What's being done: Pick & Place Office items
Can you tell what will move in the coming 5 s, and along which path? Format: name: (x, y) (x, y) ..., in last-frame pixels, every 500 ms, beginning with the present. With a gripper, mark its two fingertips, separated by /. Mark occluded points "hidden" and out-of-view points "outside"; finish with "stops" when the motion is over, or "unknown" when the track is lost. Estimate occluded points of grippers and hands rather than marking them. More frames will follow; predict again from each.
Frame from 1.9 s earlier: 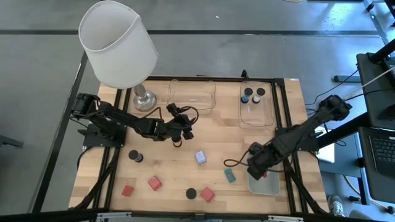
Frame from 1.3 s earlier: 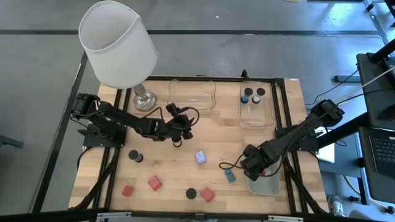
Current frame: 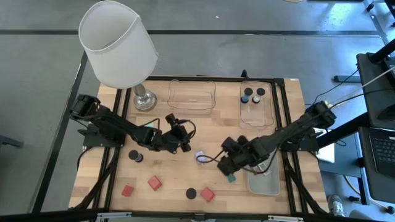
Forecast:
robot's left gripper: (190, 121)/(195, 130) (190, 131)/(194, 141) (189, 131)/(193, 141) (188, 128)/(192, 137) stops
robot's right gripper: (221, 159)/(227, 151) (223, 175)/(229, 169) (222, 169)/(230, 165) (225, 173)/(233, 167) (228, 172)/(233, 167) (224, 175)/(228, 168) (223, 178)/(234, 171) (226, 179)/(238, 174) (226, 177)/(236, 170) (226, 177)/(232, 172) (227, 170)/(232, 166)

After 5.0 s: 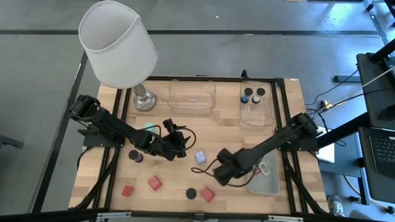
robot's left gripper: (186, 126)/(190, 136) (186, 126)/(190, 136) (187, 130)/(191, 139) (186, 132)/(191, 141) (186, 131)/(191, 140) (187, 135)/(190, 145) (184, 132)/(188, 144) (175, 133)/(178, 146) (172, 130)/(175, 142) (178, 130)/(180, 142) (179, 130)/(181, 141)
robot's right gripper: (227, 170)/(232, 166) (249, 163)/(254, 158) (261, 176)/(267, 172) (260, 176)/(266, 172) (259, 176)/(266, 171) (257, 169)/(267, 162) (248, 158)/(256, 151) (244, 154)/(253, 146) (243, 151)/(252, 143) stops

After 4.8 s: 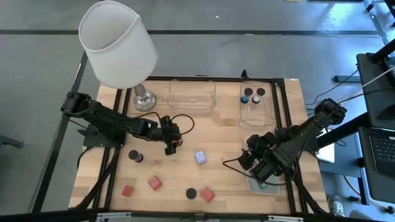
orange hourglass with black caps: (177, 141) (182, 136) (188, 131) (194, 126) (192, 120) (192, 119) (193, 122) (194, 126) (194, 126) (194, 126) (207, 119)
robot's left gripper: (178, 130)/(180, 142) (180, 133)/(182, 140) (193, 126)/(194, 135) (191, 120)/(194, 130) (187, 111)/(192, 121) (188, 113)/(192, 124) (189, 119)/(191, 131) (189, 120)/(191, 132) (189, 120)/(191, 132) (189, 119)/(191, 133) (183, 111)/(189, 127)
robot's right gripper: (242, 149)/(251, 141) (242, 149)/(251, 141) (232, 140)/(241, 132) (220, 123)/(228, 112) (213, 122)/(216, 109) (203, 127)/(205, 108) (198, 133)/(197, 114) (199, 138)/(196, 121) (198, 132)/(197, 119) (198, 131)/(197, 120) (199, 127)/(200, 116)

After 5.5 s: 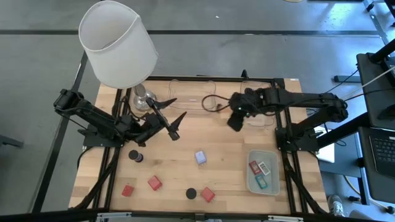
orange hourglass with black caps: (227, 107) hidden hidden hidden hidden hidden (256, 109) stops
robot's left gripper: (177, 99)/(186, 112) (180, 103)/(189, 115) (179, 102)/(188, 114) (179, 102)/(188, 114) (179, 99)/(188, 111) (179, 98)/(189, 109) (179, 99)/(189, 110) (178, 111)/(186, 123) (180, 127)/(186, 139) (159, 124)/(166, 133) (148, 121)/(156, 129)
robot's right gripper: (231, 116)/(235, 109) (254, 119)/(261, 113) (266, 116)/(273, 111) (265, 115)/(271, 110) (262, 113)/(268, 107) (261, 112)/(267, 106) (261, 112)/(268, 105) (255, 97)/(263, 90) (244, 96)/(253, 88) (240, 101)/(248, 93) (239, 101)/(248, 93)

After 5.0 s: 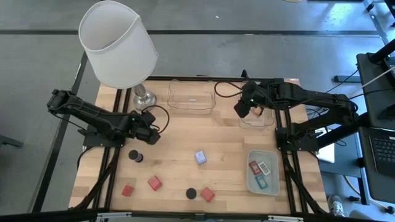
teal hourglass: hidden hidden hidden hidden (178, 125) (186, 119) (186, 120) (187, 123) (187, 123) (188, 123) (189, 120)
robot's left gripper: (148, 121)/(156, 129) (147, 119)/(156, 127) (147, 123)/(155, 130) (150, 123)/(156, 129) (178, 118)/(182, 125) (179, 113)/(183, 122) (179, 114)/(182, 123) (180, 115)/(182, 125) (181, 116)/(183, 126) (181, 115)/(183, 127) (180, 110)/(184, 122)
robot's right gripper: (239, 101)/(248, 93) (239, 101)/(248, 93) (238, 100)/(247, 93) (238, 99)/(247, 91) (222, 107)/(228, 95) (200, 124)/(201, 110) (194, 128)/(195, 114) (193, 131)/(193, 116) (192, 131)/(192, 119) (192, 130)/(192, 119) (193, 126)/(194, 116)

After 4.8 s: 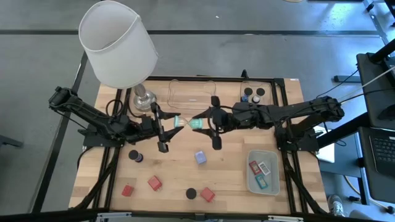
teal hourglass: (188, 123) (191, 116) hidden hidden hidden hidden hidden hidden (260, 112) stops
robot's left gripper: (181, 114)/(184, 126) (175, 104)/(183, 117) (170, 101)/(180, 113) (170, 104)/(180, 116) (170, 105)/(180, 116) (170, 105)/(180, 116) (170, 105)/(179, 117) (169, 104)/(179, 116) (176, 130)/(180, 142) (153, 136)/(160, 145) (144, 137)/(152, 145)
robot's right gripper: (192, 129)/(193, 118) (196, 122)/(197, 113) (228, 113)/(232, 106) (255, 109)/(261, 103) (256, 119)/(261, 114) (260, 120)/(266, 115) (260, 120)/(267, 114) (260, 117)/(268, 109) (254, 99)/(263, 91) (245, 101)/(254, 93) (244, 103)/(253, 95)

